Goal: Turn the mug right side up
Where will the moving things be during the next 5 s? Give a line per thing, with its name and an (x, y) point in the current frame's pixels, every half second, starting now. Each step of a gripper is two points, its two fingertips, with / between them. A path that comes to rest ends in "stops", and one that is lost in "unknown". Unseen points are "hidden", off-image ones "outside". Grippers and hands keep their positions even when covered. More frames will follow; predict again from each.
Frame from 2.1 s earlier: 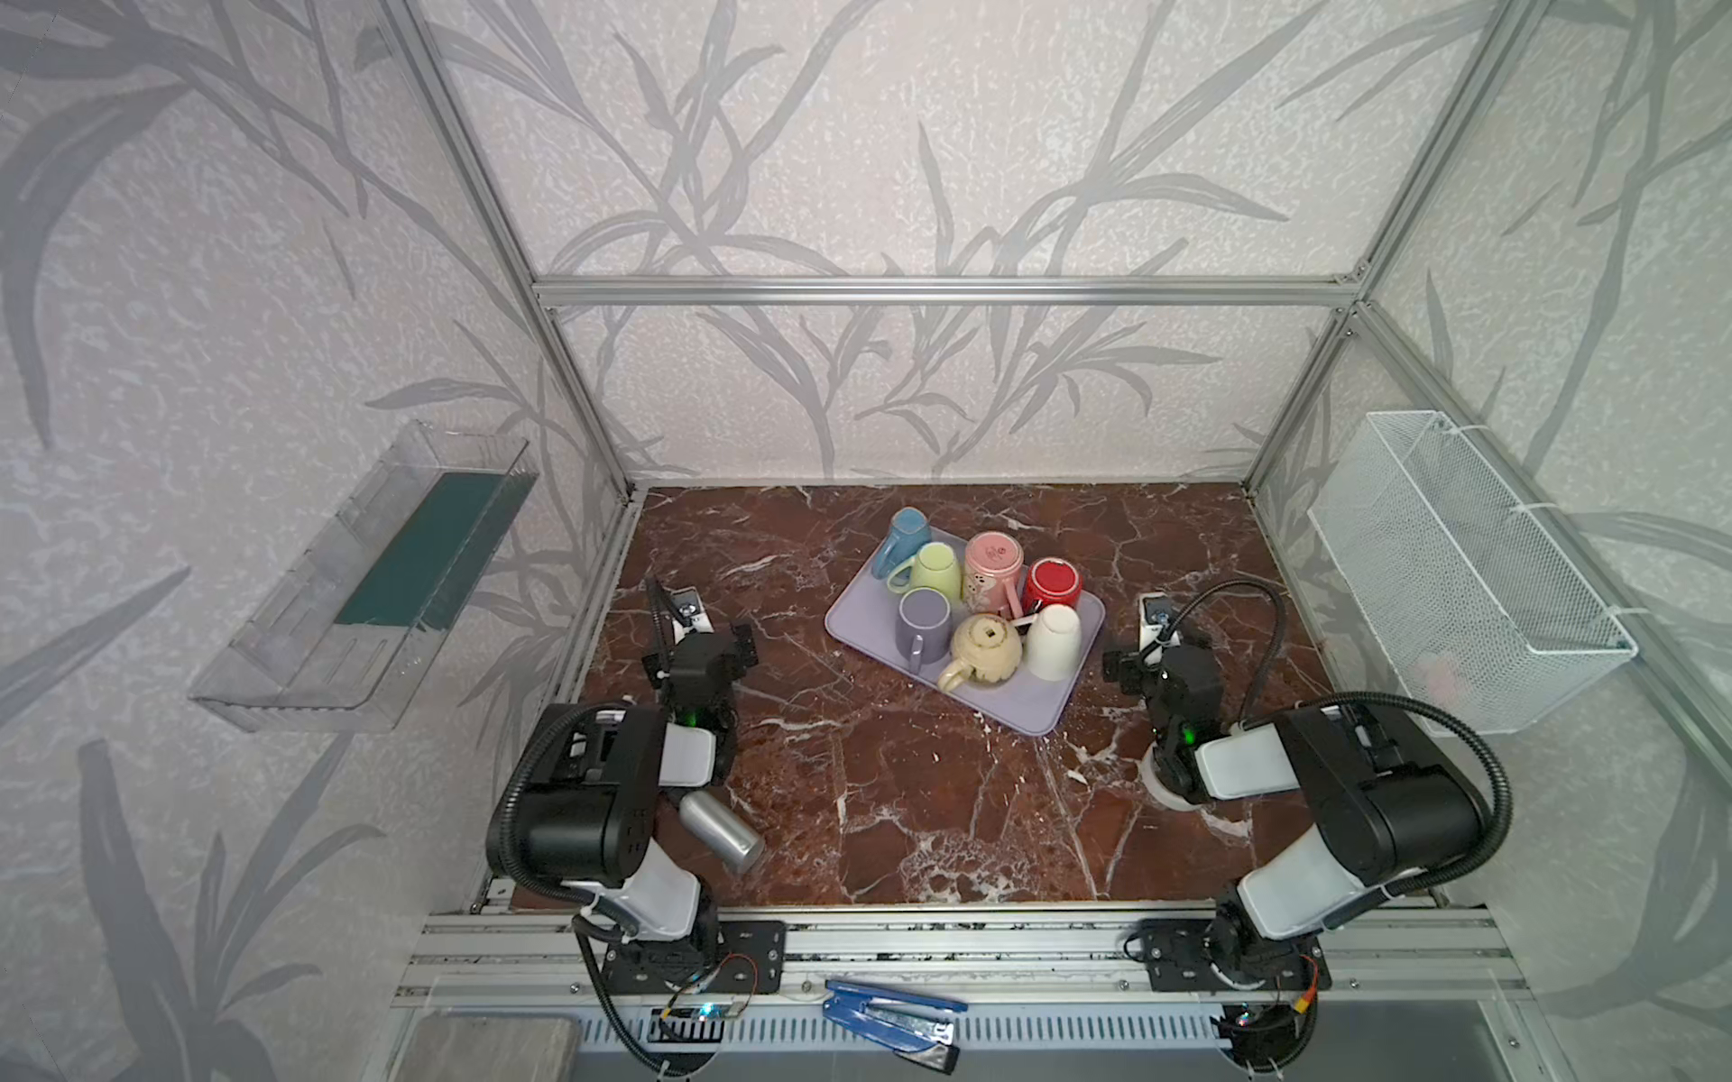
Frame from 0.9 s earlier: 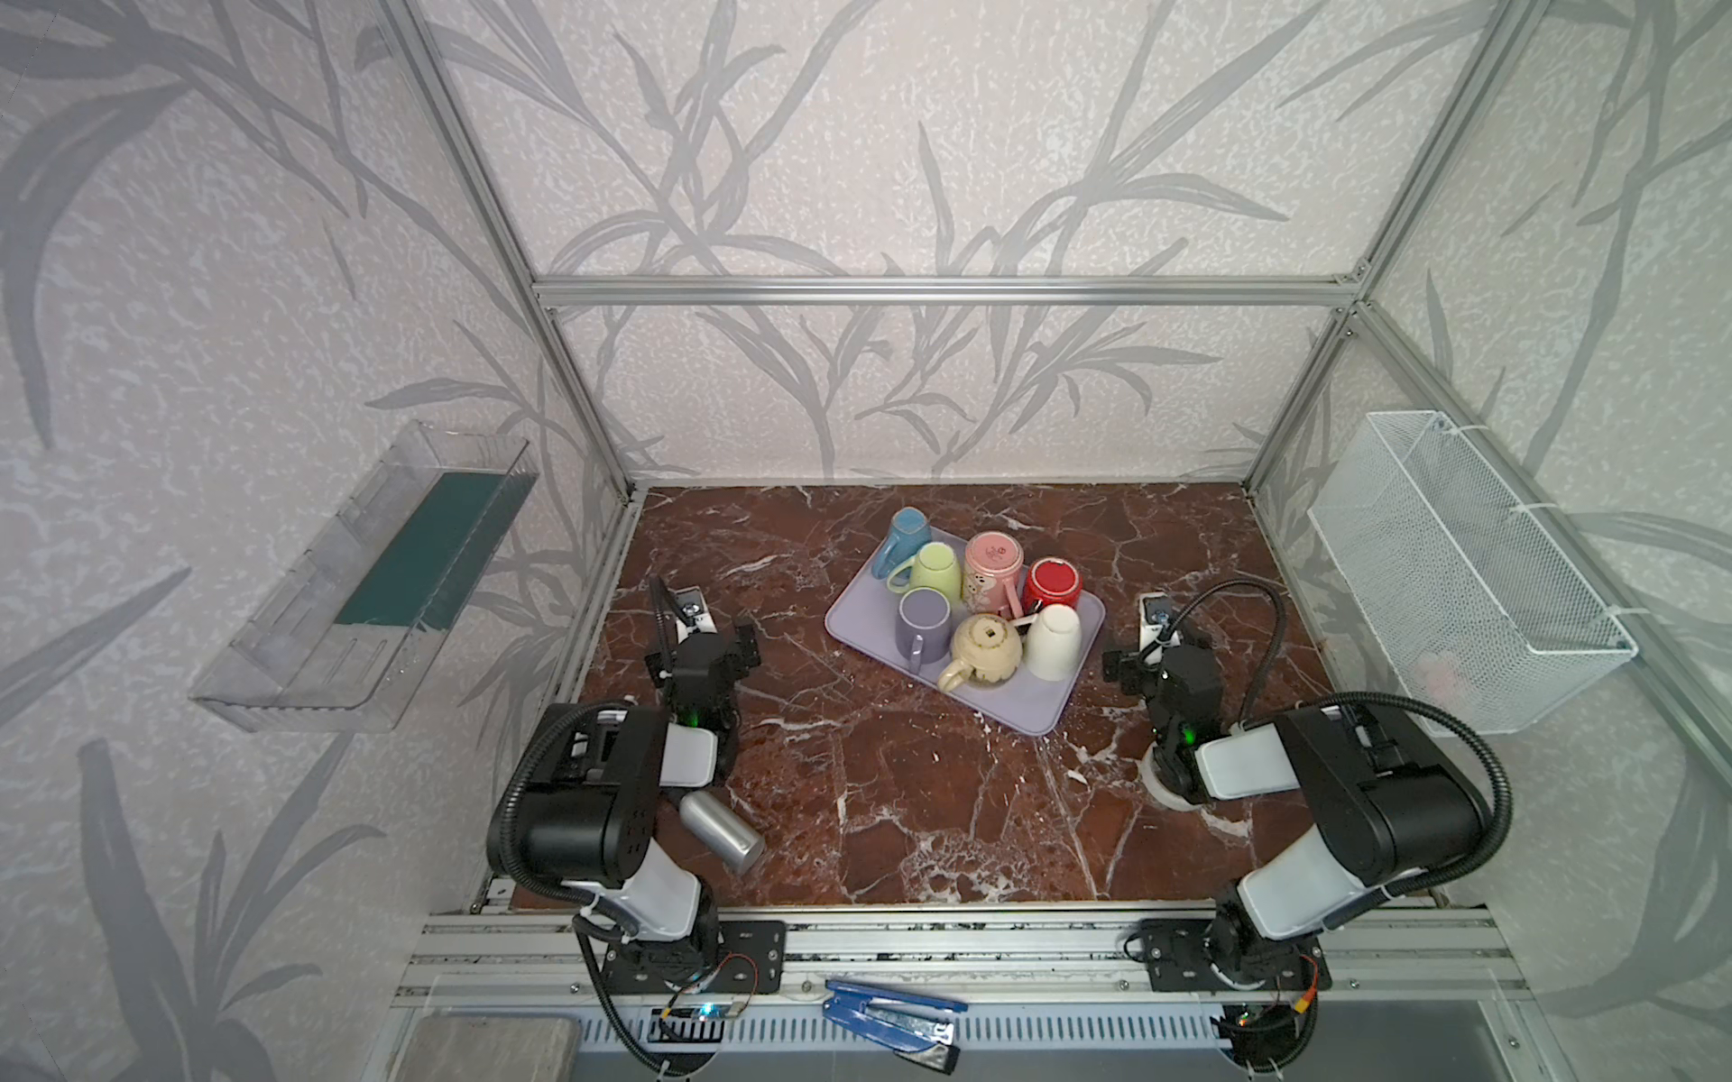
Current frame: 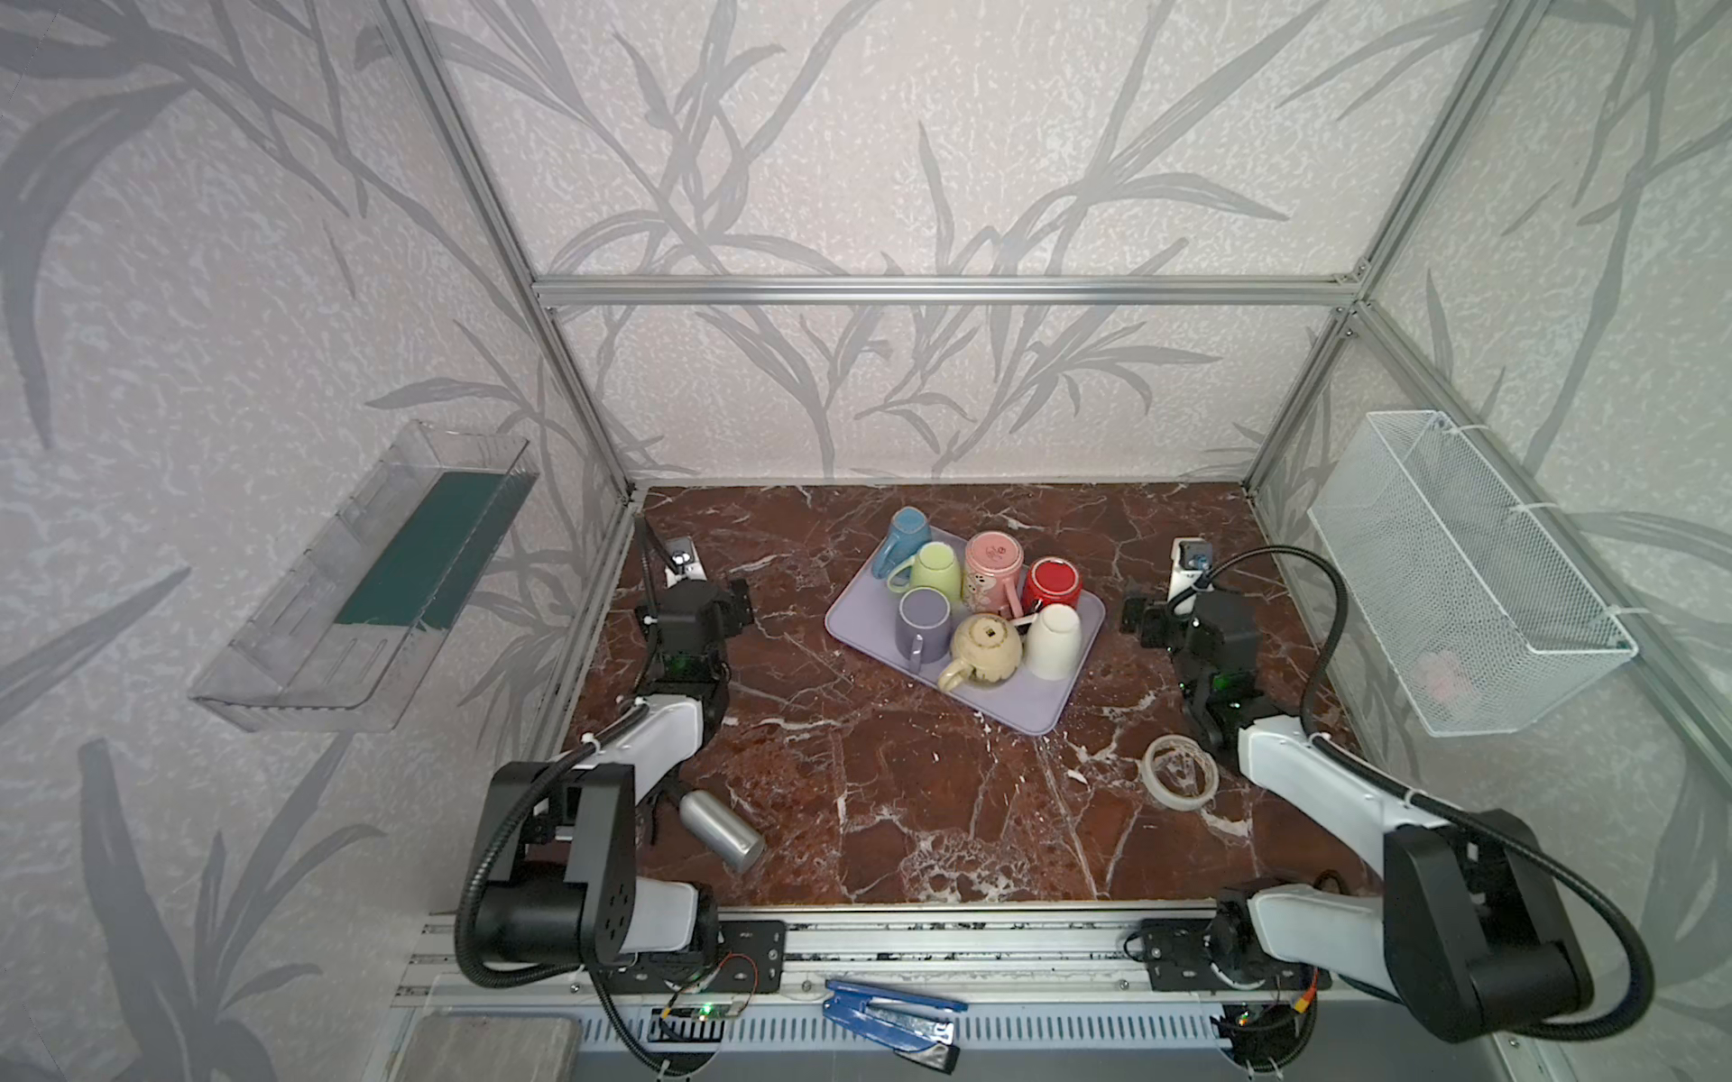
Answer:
lavender tray: (964, 633) (964, 633) (964, 633) (964, 633) (964, 633) (964, 633) (964, 633) (964, 633) (962, 634) (957, 642) (951, 666)
blue flowered mug: (904, 541) (904, 541) (904, 541) (904, 541) (904, 541) (904, 541) (904, 541) (904, 541) (900, 545) (883, 565) (865, 603)
light green mug: (931, 573) (931, 573) (931, 573) (931, 573) (931, 573) (931, 573) (931, 573) (931, 573) (929, 576) (920, 593) (909, 625)
pink mug: (993, 571) (993, 571) (993, 571) (993, 571) (993, 571) (993, 571) (993, 571) (993, 571) (991, 572) (981, 582) (969, 605)
purple mug: (923, 625) (923, 625) (923, 625) (923, 625) (923, 625) (923, 625) (923, 625) (923, 625) (923, 628) (924, 648) (923, 682)
beige teapot: (985, 649) (985, 649) (985, 649) (985, 649) (985, 649) (985, 649) (985, 649) (985, 649) (986, 651) (990, 661) (995, 686)
robot's left gripper: (658, 590)/(725, 577) (729, 544)/(772, 542) (802, 573)/(829, 573) (838, 597)/(857, 599) (843, 602)/(856, 603) (821, 588)/(843, 590) (826, 594)/(845, 596) (836, 599)/(849, 600) (841, 604)/(843, 604) (832, 637)/(833, 637) (823, 693)/(824, 693)
robot's right gripper: (1131, 581)/(1204, 581) (1128, 610)/(1180, 622) (1123, 619)/(1152, 635) (1095, 632)/(1116, 647) (1089, 621)/(1104, 632) (1086, 619)/(1100, 630) (1085, 620)/(1099, 630) (1082, 621)/(1094, 631) (1089, 622)/(1090, 623) (1081, 618)/(1083, 619) (1069, 626)/(1071, 627)

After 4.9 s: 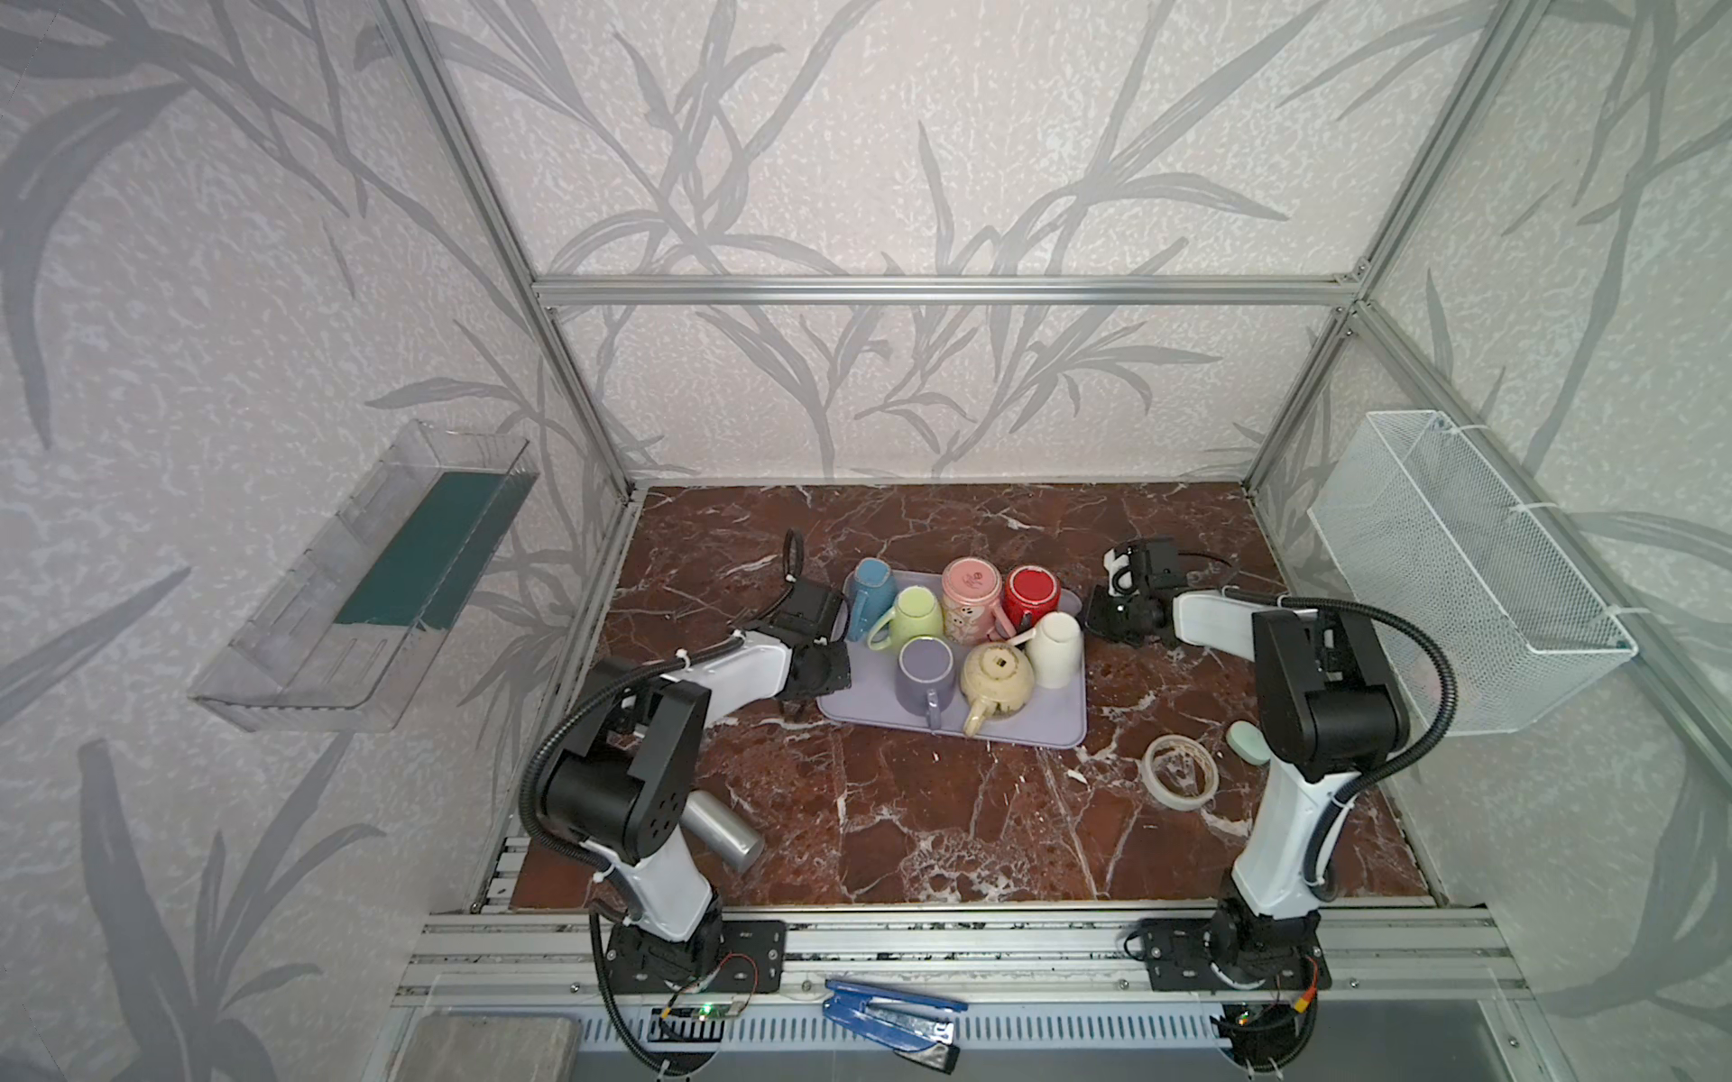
lavender tray: (953, 660) (946, 683) stops
blue flowered mug: (869, 595) (854, 625) stops
light green mug: (912, 617) (899, 647) stops
pink mug: (971, 598) (961, 623) stops
purple mug: (926, 674) (917, 706) stops
beige teapot: (996, 679) (992, 707) stops
robot's left gripper: (826, 679)/(827, 679) (809, 724)/(810, 724) (800, 723)/(810, 721) (788, 695)/(813, 689) (799, 657)/(827, 657) (801, 669)/(836, 673) (812, 650)/(846, 656) (826, 635)/(854, 639) (827, 652)/(849, 655) stops
robot's right gripper: (1073, 622)/(1075, 623) (1061, 644)/(1063, 644) (1058, 653)/(1066, 655) (1064, 654)/(1078, 658) (1081, 645)/(1101, 649) (1043, 675)/(1068, 672) stops

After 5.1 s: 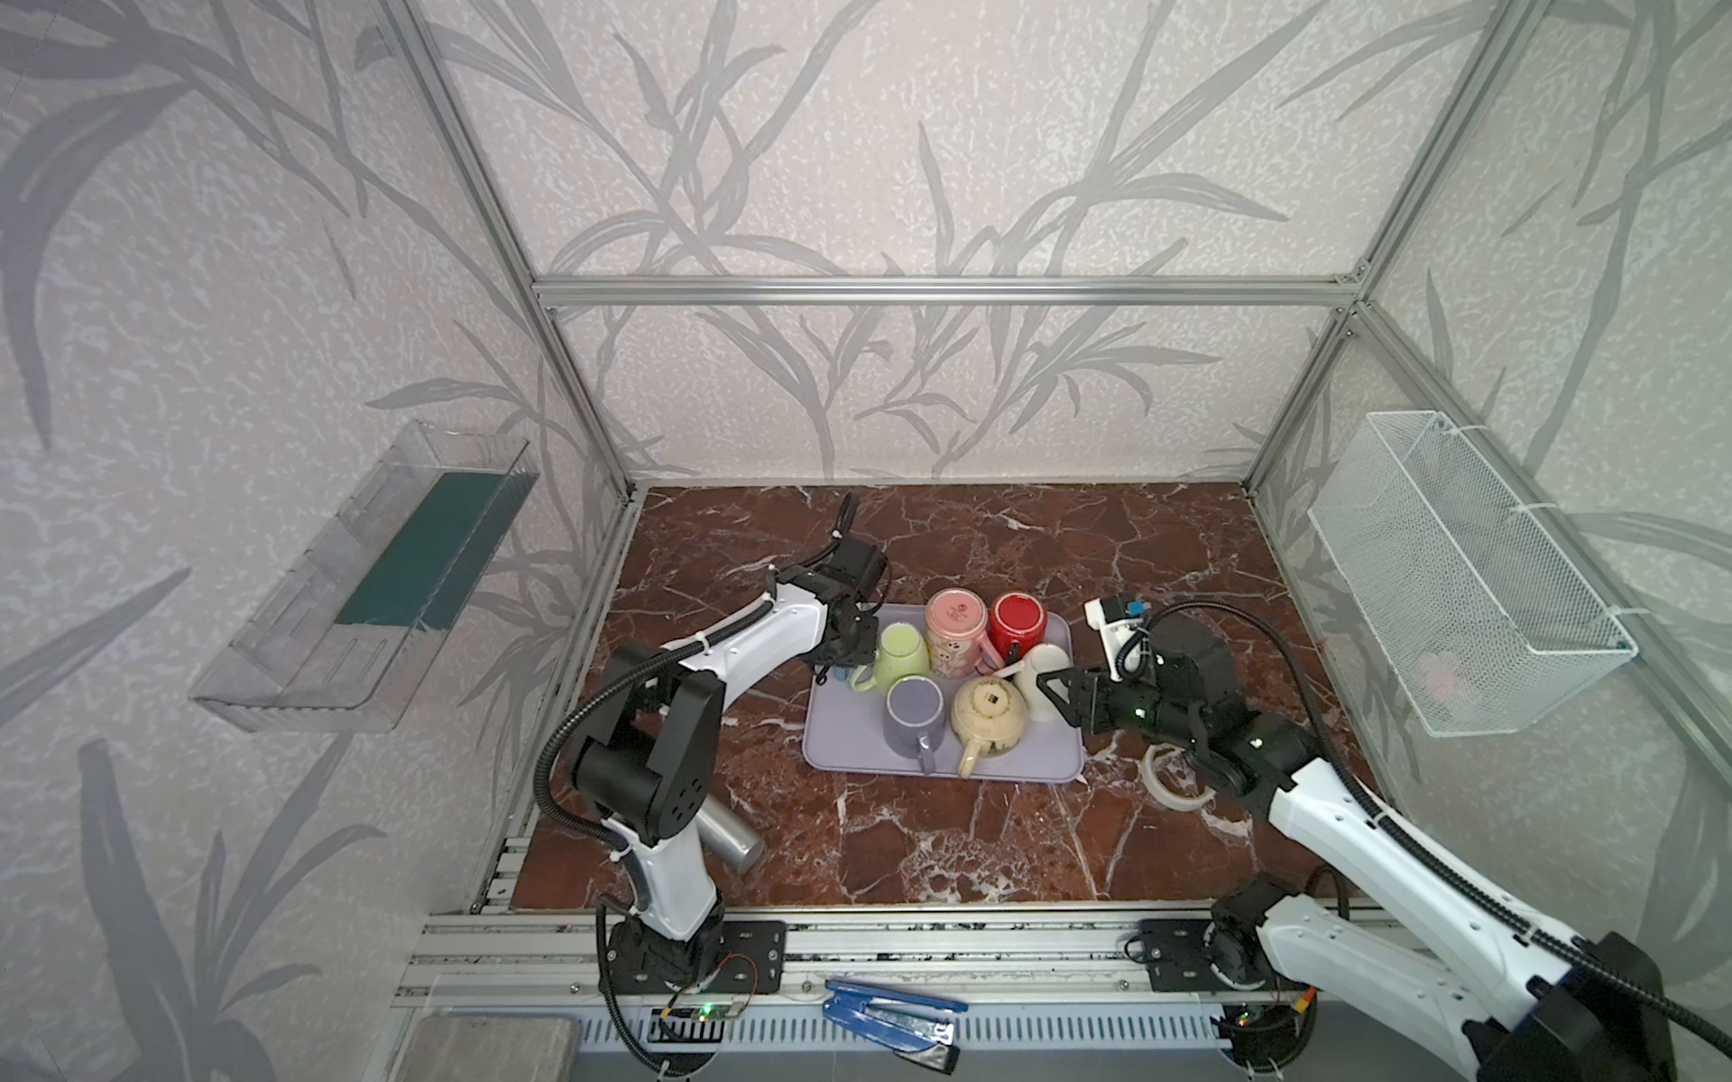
blue flowered mug: (850, 636) (850, 636) (844, 622) (862, 599) (891, 583) (934, 544) (962, 534) (977, 528) stops
robot's left gripper: (840, 652)/(847, 653) (839, 654)/(845, 655) (832, 650)/(839, 651) (841, 631)/(847, 632) (879, 616)/(885, 615) (929, 578)/(934, 577) (958, 571)/(962, 570) (970, 559)/(974, 557) (983, 560)/(987, 559) stops
robot's right gripper: (1037, 682)/(1059, 678) (1036, 682)/(1058, 678) (1030, 682)/(1051, 677) (1015, 682)/(1033, 677) (996, 667)/(1004, 663) (991, 638)/(995, 634) (986, 599)/(986, 596) (991, 583)/(988, 580) (992, 572)/(989, 571) stops

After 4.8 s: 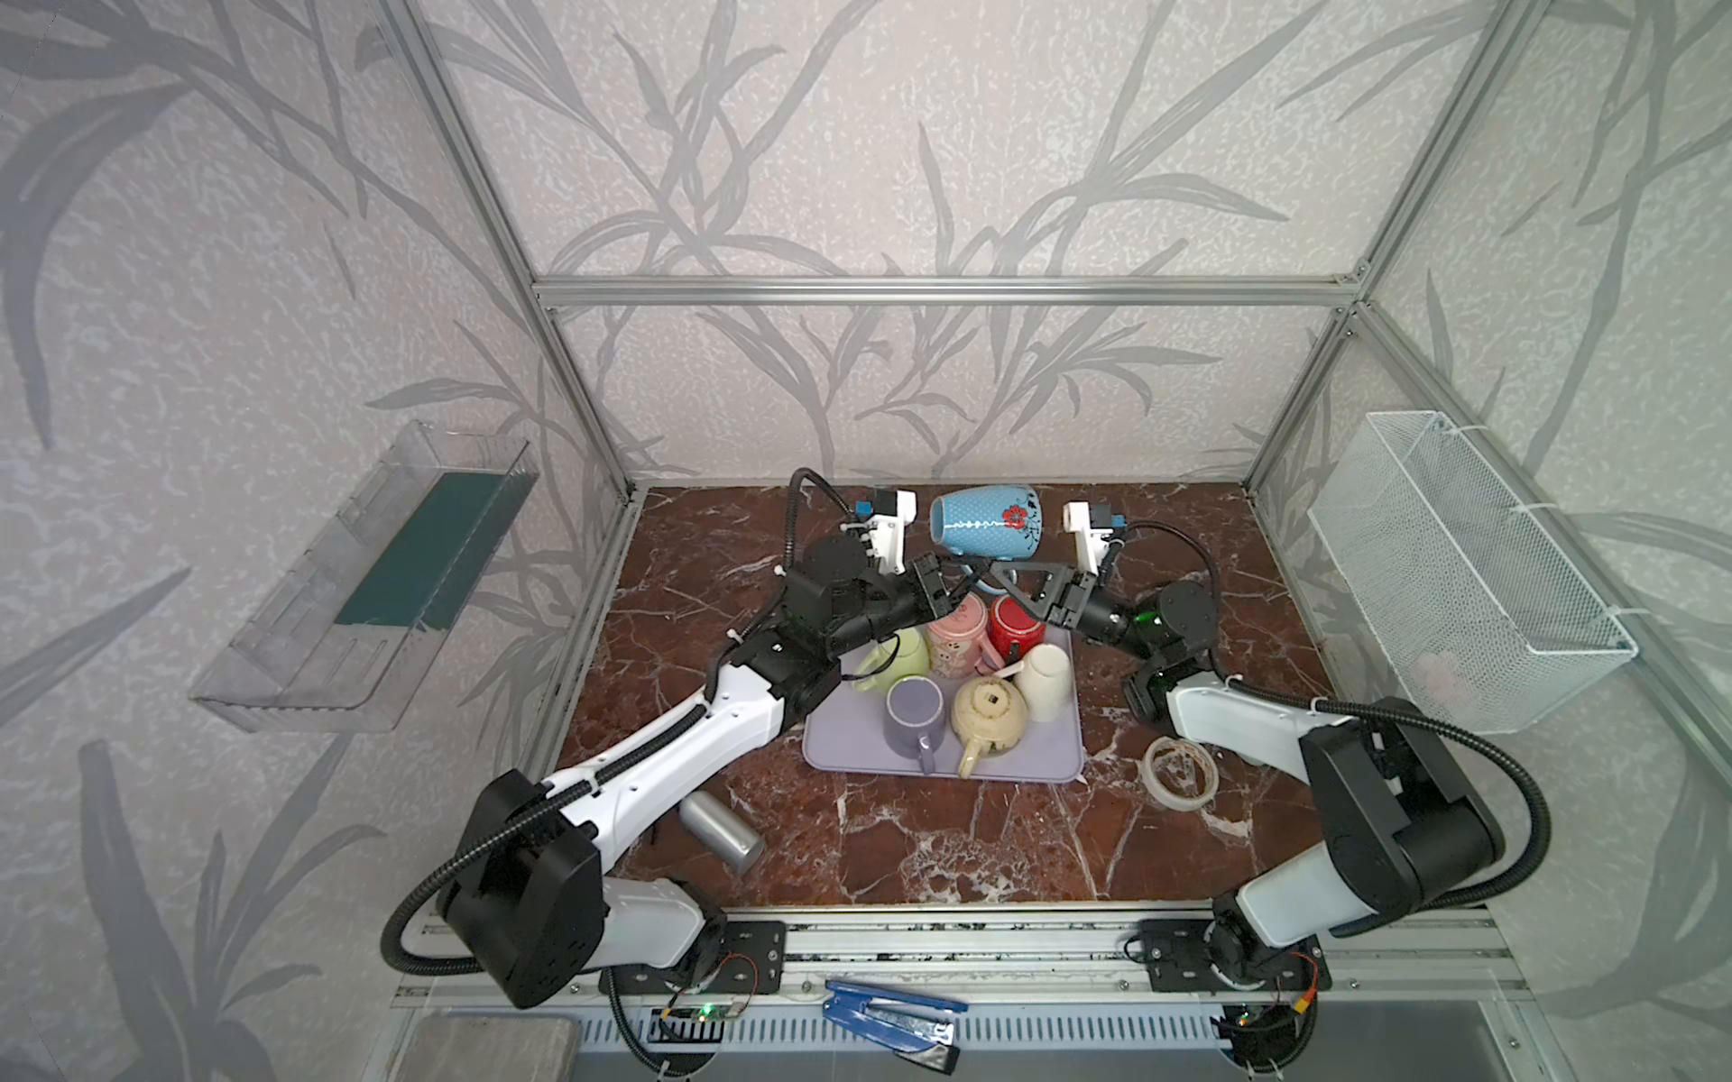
blue flowered mug: (985, 525) (995, 521) (1005, 520) (1025, 535) (1059, 523) (1074, 541) (1083, 549) stops
robot's left gripper: (982, 565)/(986, 564) (976, 574)/(990, 571) (942, 591)/(993, 587) (882, 607)/(945, 612) (830, 625)/(900, 640) (815, 633)/(885, 650) (811, 640)/(880, 658) (808, 644)/(876, 661) (806, 645)/(873, 661) (807, 651)/(872, 668) (802, 638)/(862, 657)
robot's right gripper: (993, 564)/(991, 565) (1000, 559)/(998, 560) (1016, 554)/(1016, 556) (1032, 569)/(1036, 572) (1061, 552)/(1069, 554) (1071, 566)/(1080, 568) (1084, 574)/(1093, 574) (1087, 567)/(1097, 568) (1086, 565)/(1101, 565) (1085, 564)/(1116, 563) (1105, 551)/(1142, 552)

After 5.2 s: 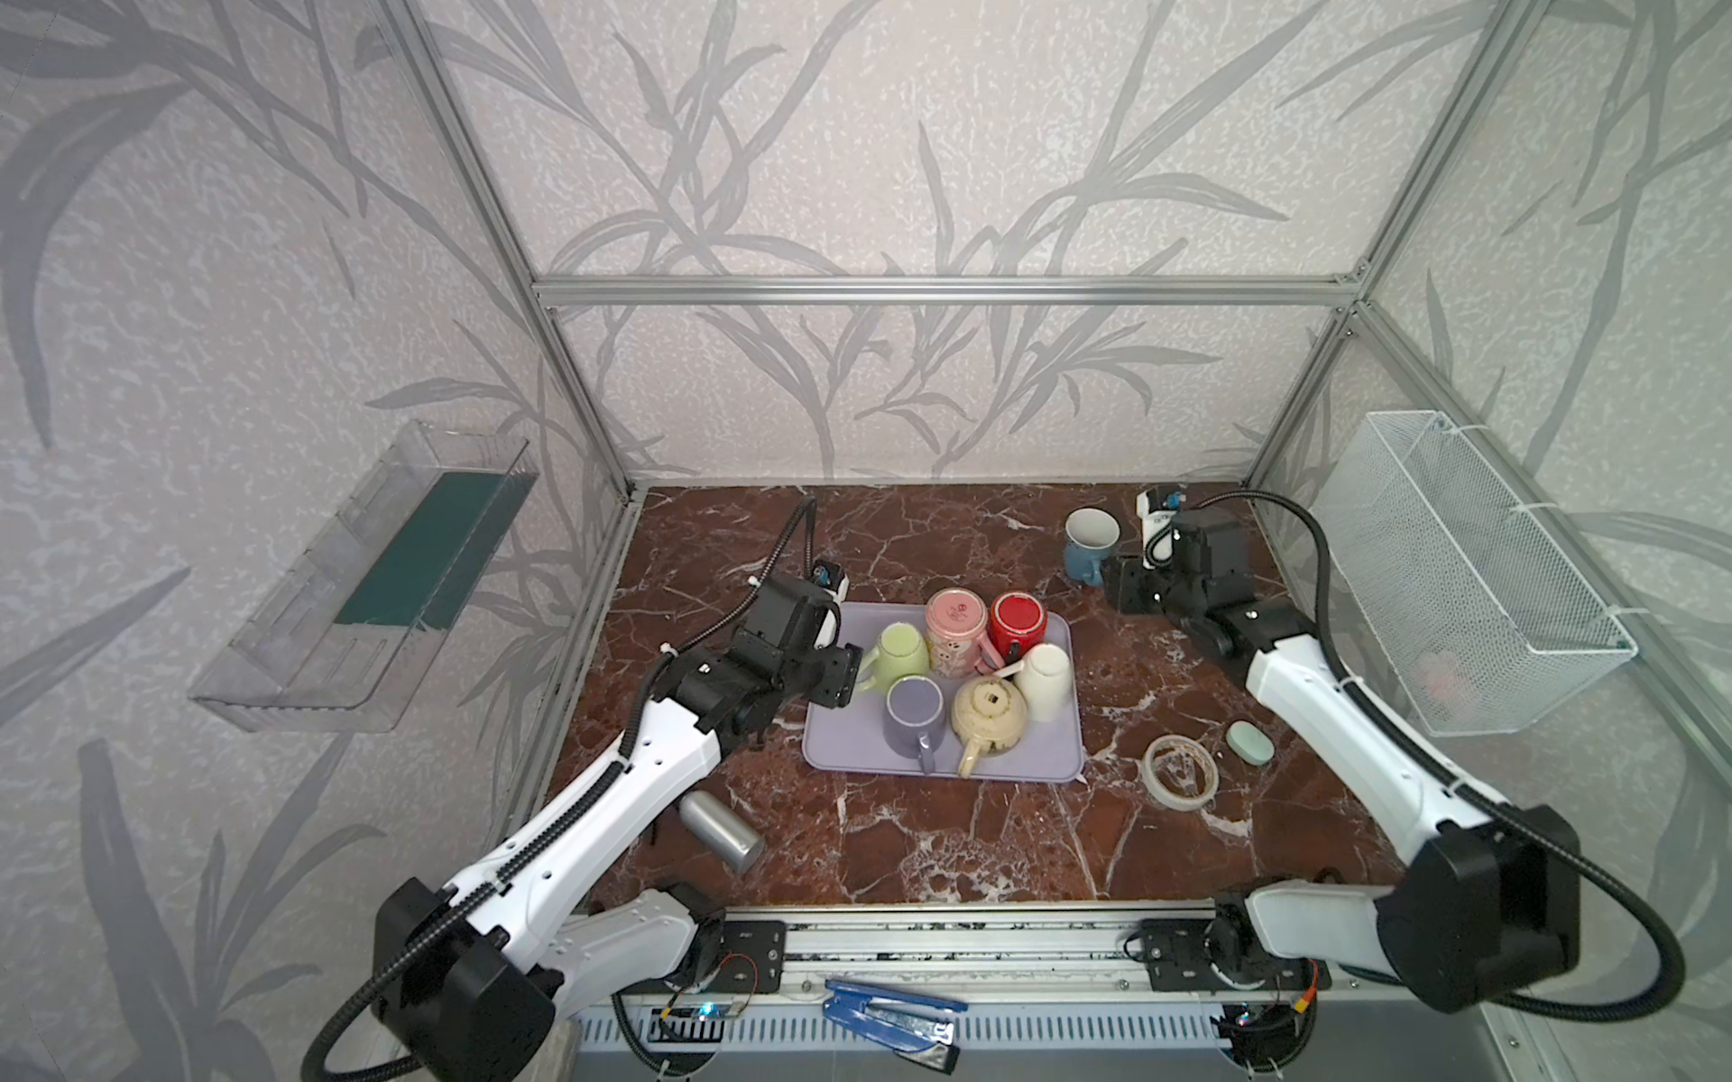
robot's left gripper: (807, 644)/(855, 661) (814, 663)/(862, 687) (831, 660)/(877, 688) (851, 644)/(892, 674) (864, 643)/(895, 666) (870, 647)/(883, 656) (865, 647)/(886, 662) (869, 659)/(885, 671) stops
robot's right gripper: (1099, 566)/(1137, 565) (1044, 645)/(1075, 639) (1044, 659)/(1072, 651) stops

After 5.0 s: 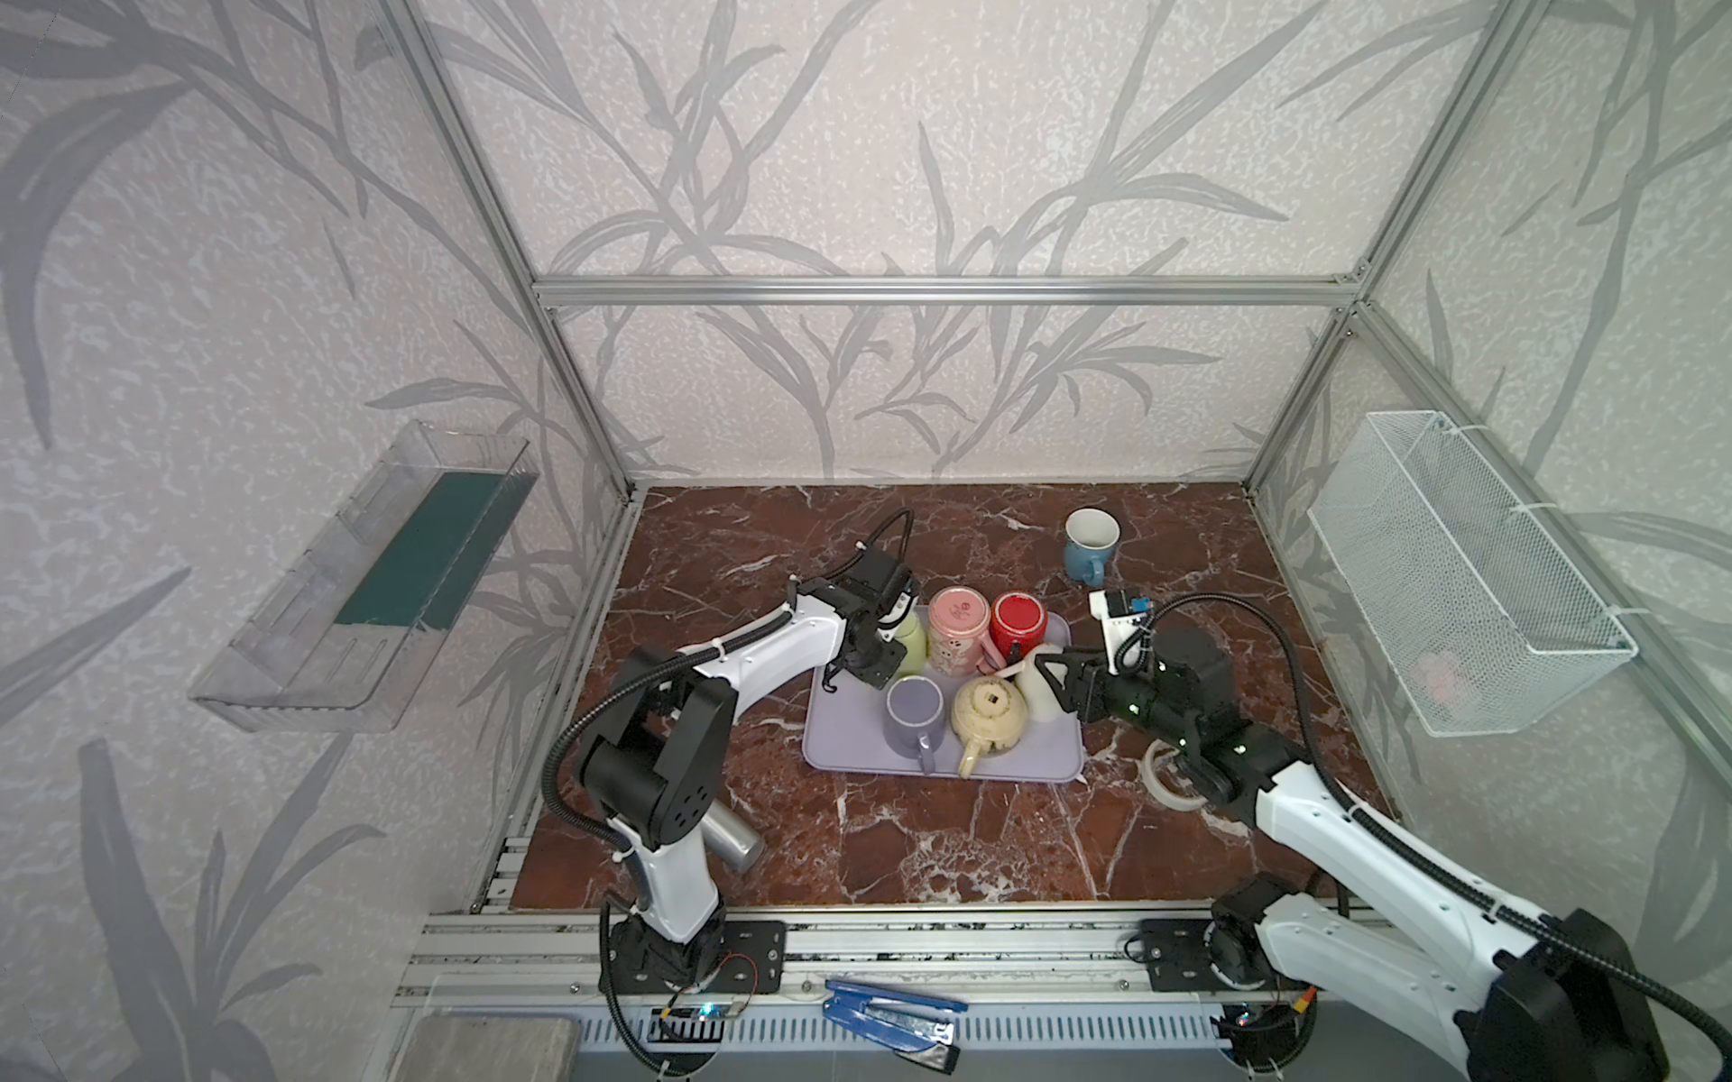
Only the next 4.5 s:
light green mug: (896, 649) (893, 640) (882, 617) (891, 595) (901, 581) (902, 564) (909, 546) (909, 541) stops
robot's left gripper: (872, 661)/(877, 664) (864, 660)/(869, 663) (853, 636)/(858, 639) (864, 610)/(871, 612) (885, 614)/(890, 614) (896, 601)/(900, 600) (906, 584)/(909, 583) (909, 579)/(912, 579) stops
robot's right gripper: (1035, 660)/(1062, 654) (1033, 663)/(1059, 656) (1028, 663)/(1053, 656) (1013, 660)/(1038, 648) (1004, 655)/(1019, 640) (980, 643)/(989, 634) (951, 614)/(953, 610) (939, 587)/(939, 584) (928, 573)/(927, 571) (920, 566)/(919, 565)

